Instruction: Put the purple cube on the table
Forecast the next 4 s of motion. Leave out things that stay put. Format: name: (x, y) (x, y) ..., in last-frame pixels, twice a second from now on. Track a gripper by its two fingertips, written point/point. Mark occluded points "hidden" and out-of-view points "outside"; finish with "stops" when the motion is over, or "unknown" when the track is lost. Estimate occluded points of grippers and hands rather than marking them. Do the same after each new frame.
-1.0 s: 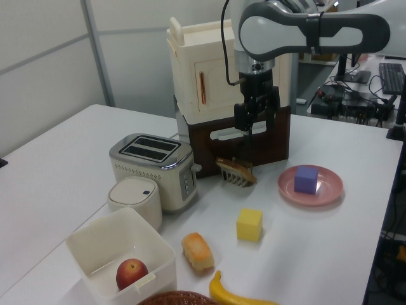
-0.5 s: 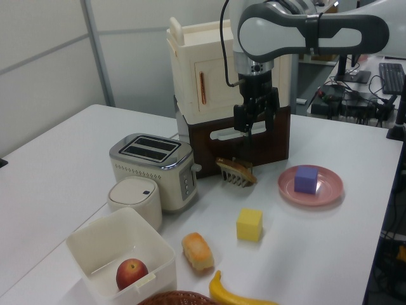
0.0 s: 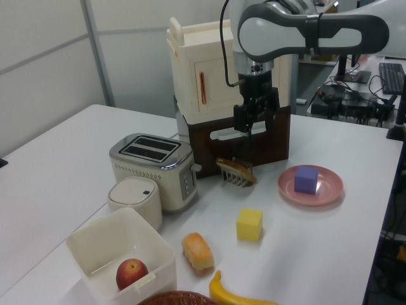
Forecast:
purple cube: (306, 180) (306, 180) (306, 180) (306, 180) (306, 180) (306, 180) (300, 173) (267, 192) (261, 205)
gripper: (269, 129)/(249, 143) (269, 130)/(249, 143) (271, 128)/(251, 142) (299, 135)/(285, 148) (303, 158)/(295, 174) (306, 170)/(299, 186) (301, 165)/(297, 175) (267, 186)/(259, 198) (264, 176)/(249, 193)

